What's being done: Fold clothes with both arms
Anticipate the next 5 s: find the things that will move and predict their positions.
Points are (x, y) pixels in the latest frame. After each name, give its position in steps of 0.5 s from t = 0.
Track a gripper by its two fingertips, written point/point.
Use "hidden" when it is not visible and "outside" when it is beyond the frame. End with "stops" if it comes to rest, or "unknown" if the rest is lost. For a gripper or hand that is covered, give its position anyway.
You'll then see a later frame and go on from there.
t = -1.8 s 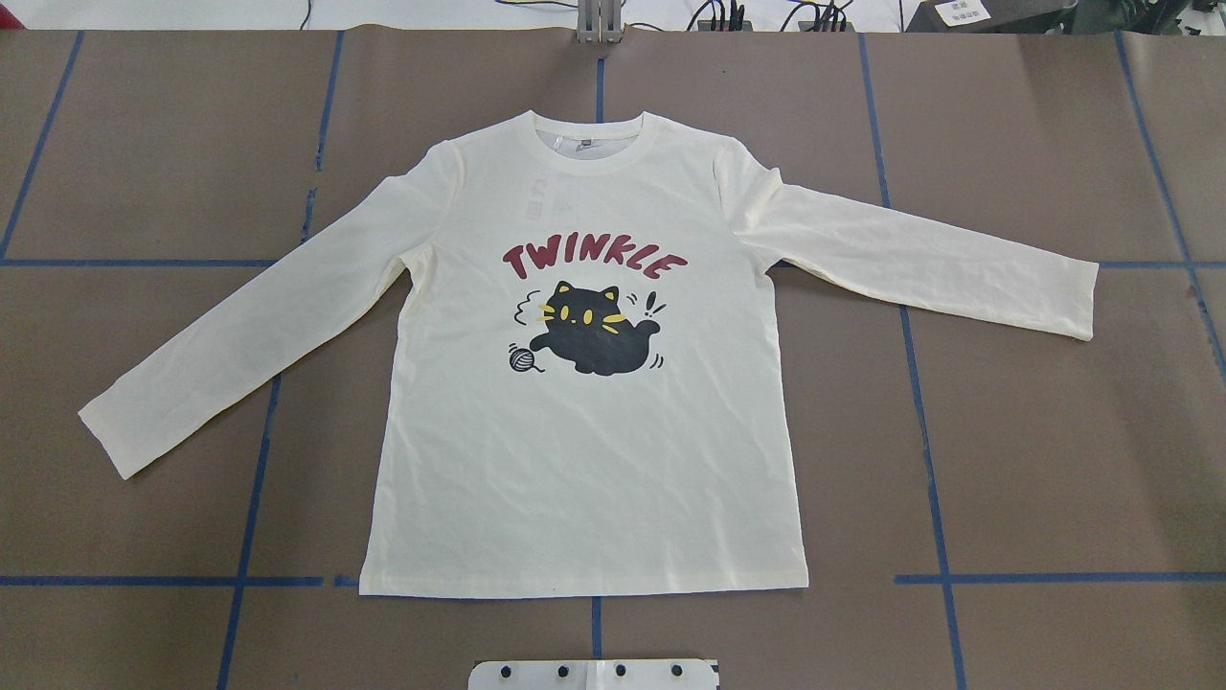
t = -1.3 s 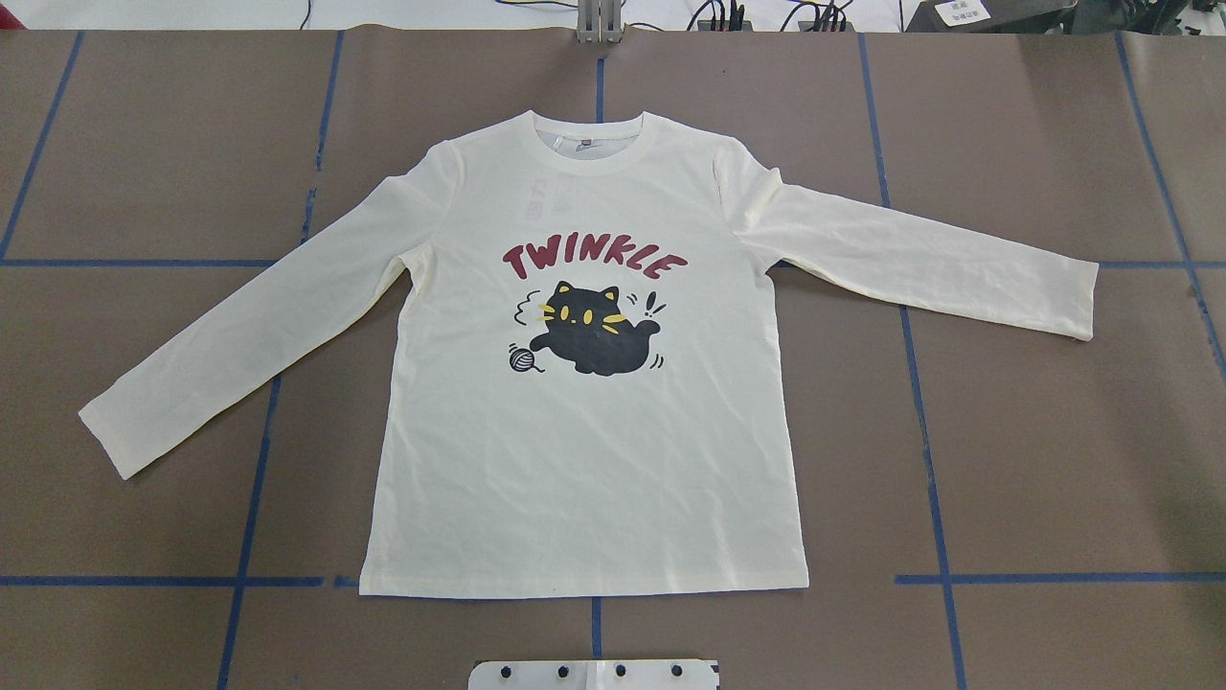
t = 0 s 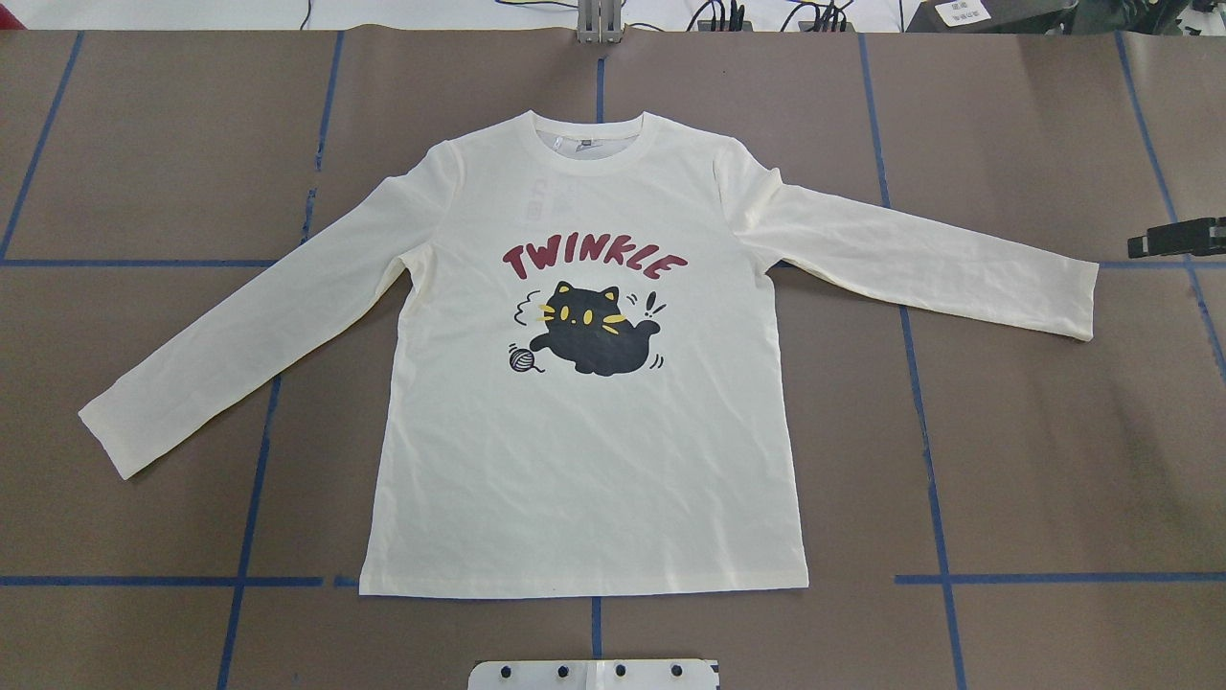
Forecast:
white long-sleeve cat shirt: (579, 353) (579, 353) (579, 353) (579, 353) (579, 353) (579, 353) (577, 353) (568, 354) (557, 356) (548, 358) (542, 360)
robot's right gripper: (1136, 247)/(1201, 244) (1081, 247)/(1130, 245) (1063, 259)/(1103, 257) (1061, 271)/(1100, 270) (1064, 269)/(1099, 267) (1074, 262)/(1074, 262) (1052, 234)/(1052, 234) (935, 185)/(935, 185) (720, 143)/(720, 143) (554, 170)/(554, 170) (470, 179)/(470, 179)

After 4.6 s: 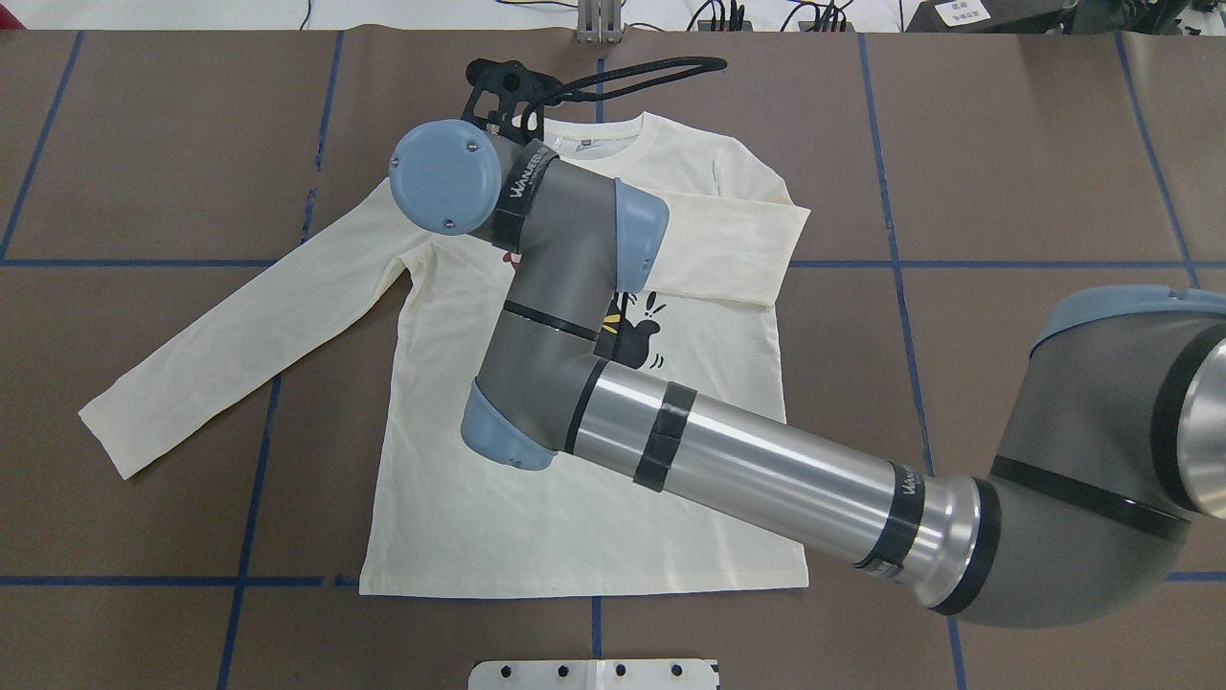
robot's left gripper: outside outside outside outside outside outside outside/(40, 383) (67, 425)/(126, 458) (91, 453)/(140, 480) (102, 459)/(136, 478) (110, 461)/(132, 474)
robot's right gripper: (528, 178)/(528, 178) (458, 184)/(458, 184) (409, 177)/(416, 179) (381, 132)/(444, 157) (516, 69)/(601, 86) (785, 73)/(873, 71) (1010, 134)/(1095, 120) (1078, 165)/(1166, 151) stops

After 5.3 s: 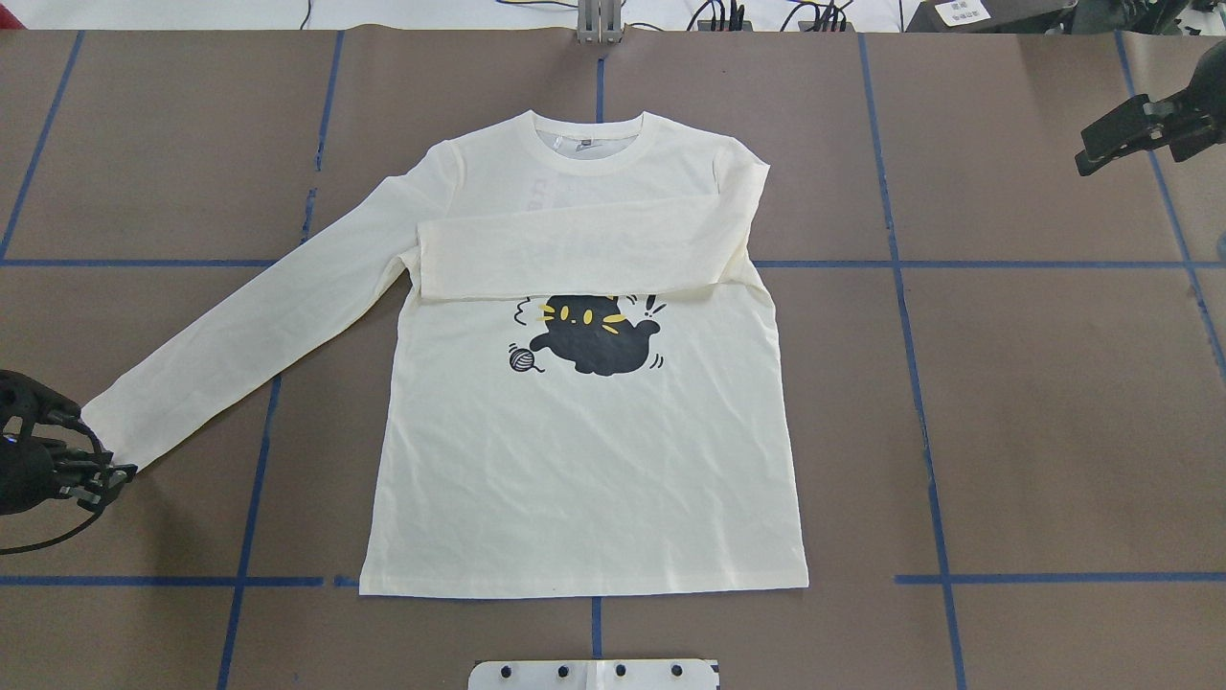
white long-sleeve cat shirt: (538, 360) (538, 360) (541, 360) (549, 359) (559, 358) (570, 357) (580, 359) stops
robot's left gripper: (110, 460)/(133, 473) (116, 460)/(139, 473) (131, 465)/(133, 466) (154, 431)/(156, 432) (245, 298)/(247, 300) (372, 169)/(374, 170) (548, 109)/(550, 109) (670, 214)/(673, 215) (693, 235)/(698, 237) (701, 223)/(732, 234) (599, 208)/(667, 231)
robot's right gripper: (1083, 167)/(1170, 153) (1083, 167)/(1171, 154) (1083, 167)/(1171, 153) (1083, 167)/(1171, 154) (1094, 181)/(1182, 169) (1095, 183)/(1183, 171) (1096, 180)/(1184, 169) (1099, 177)/(1188, 166) (1101, 176)/(1189, 165) (1097, 174)/(1185, 163) (1020, 165)/(1099, 152)

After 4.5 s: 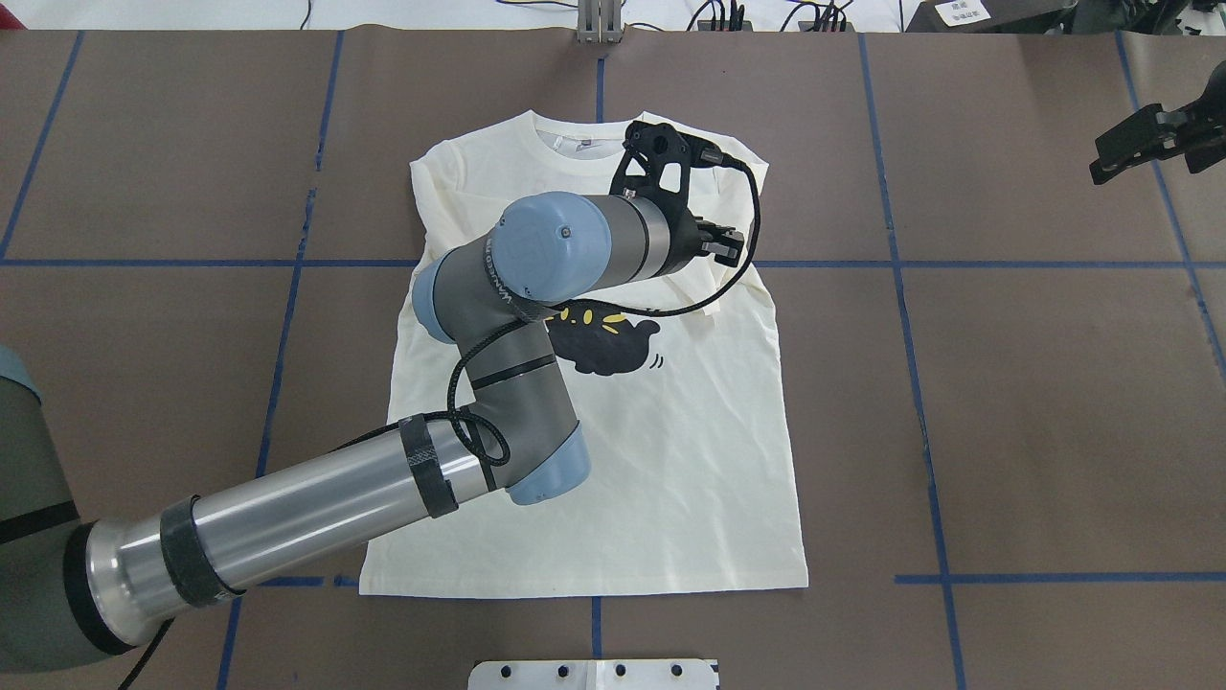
robot's left gripper: (702, 224)/(731, 233) (604, 209)/(672, 231) (396, 180)/(461, 218) (282, 184)/(340, 230) (273, 190)/(332, 235) (274, 193)/(333, 236) (279, 193)/(338, 235) stops
robot's right gripper: (1097, 175)/(1186, 164) (1025, 166)/(1104, 152) (828, 182)/(903, 169) (685, 210)/(753, 200) (638, 255)/(691, 240) (659, 273)/(698, 251) (675, 282)/(709, 260) (671, 291)/(702, 270) (689, 284)/(699, 277) (707, 283)/(709, 282) (733, 271)/(738, 267)

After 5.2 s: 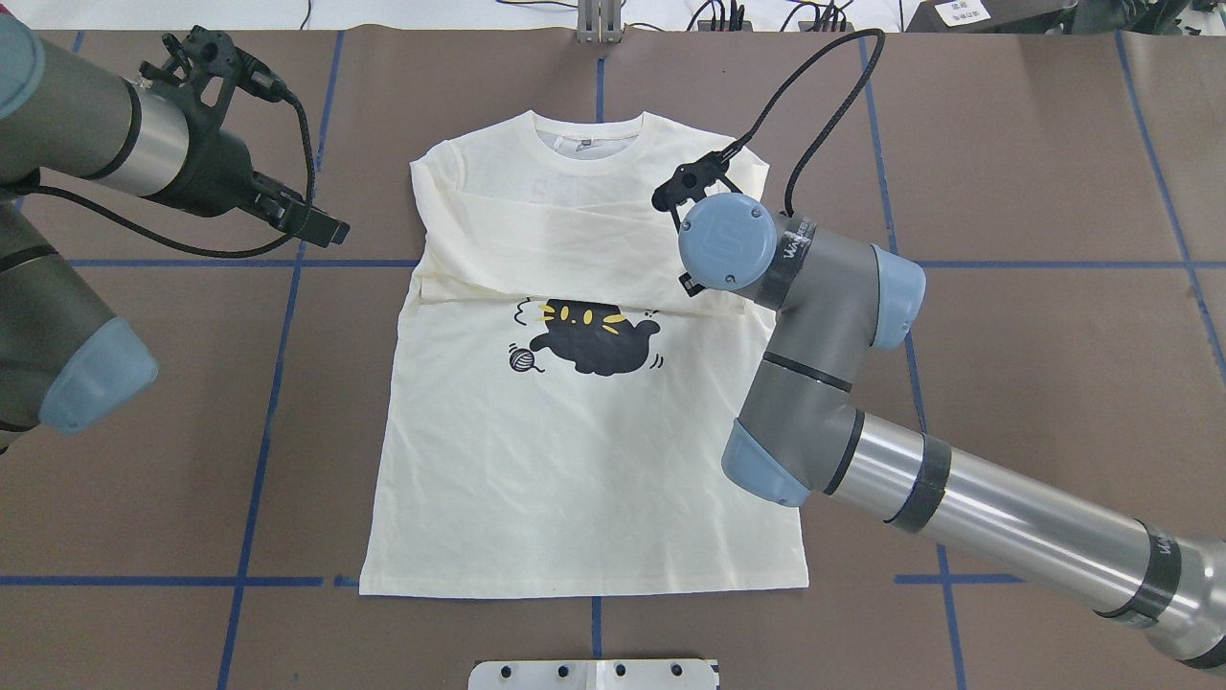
robot's left gripper: (282, 194)/(343, 233) (283, 192)/(344, 231) (288, 189)/(349, 227) (288, 233)/(356, 258) (315, 351)/(388, 357) (345, 489)/(410, 482) (368, 548)/(411, 540) (361, 556)/(402, 550) (364, 566)/(401, 561) (362, 577)/(400, 573) (357, 580)/(394, 576)
robot's right gripper: (726, 266)/(754, 248) (721, 245)/(784, 212) (680, 248)/(748, 230) (683, 301)/(757, 302) (704, 401)/(779, 425) (707, 469)/(780, 502) (705, 479)/(778, 512) stops

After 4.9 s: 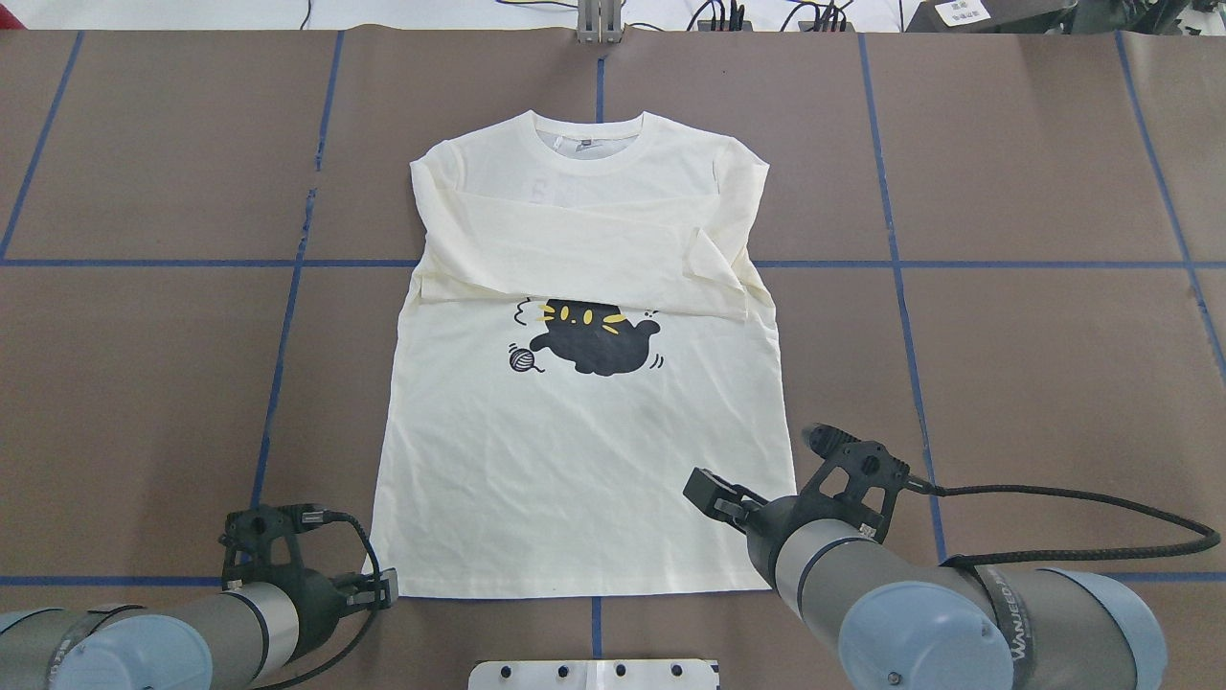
robot's left gripper: (357, 579)/(395, 575) (361, 585)/(392, 582) (364, 590)/(390, 588) (367, 591)/(387, 589) (379, 589)/(380, 589) (387, 589)/(389, 589) stops
robot's right gripper: (704, 479)/(777, 513) (705, 479)/(777, 513) (705, 478)/(778, 512) (704, 478)/(777, 512) (710, 482)/(781, 515) (757, 543)/(818, 572) (780, 574)/(832, 597) (783, 578)/(825, 597) (785, 576)/(825, 593) (790, 571)/(816, 582) (795, 569)/(802, 573)

